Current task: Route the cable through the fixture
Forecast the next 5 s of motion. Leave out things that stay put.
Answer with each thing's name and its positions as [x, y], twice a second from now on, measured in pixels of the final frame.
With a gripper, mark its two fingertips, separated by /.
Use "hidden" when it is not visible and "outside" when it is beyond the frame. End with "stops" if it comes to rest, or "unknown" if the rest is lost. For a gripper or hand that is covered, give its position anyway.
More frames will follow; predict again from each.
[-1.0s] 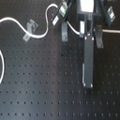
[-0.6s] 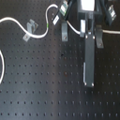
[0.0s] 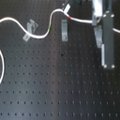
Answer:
white cable with colored markers: [51, 19] [54, 20] [54, 19] [53, 18] [52, 16] stops
robot gripper: [94, 25]/[96, 23] [104, 22]/[105, 20] [101, 24]/[103, 22] [98, 26]/[100, 24] [92, 27]/[94, 26] [90, 28]/[92, 27] [89, 28]/[91, 27] [88, 28]/[91, 28] [89, 28]/[91, 28] [90, 26]/[92, 26] [91, 20]/[93, 20]

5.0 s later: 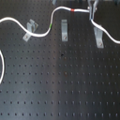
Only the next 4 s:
robot gripper: [91, 20]/[93, 20] [90, 15]/[92, 15] [86, 16]/[88, 16] [89, 16]/[92, 16] [92, 17]/[94, 17] [90, 20]/[92, 20] [89, 20]/[91, 21] [88, 22]/[91, 22] [89, 23]/[91, 23]

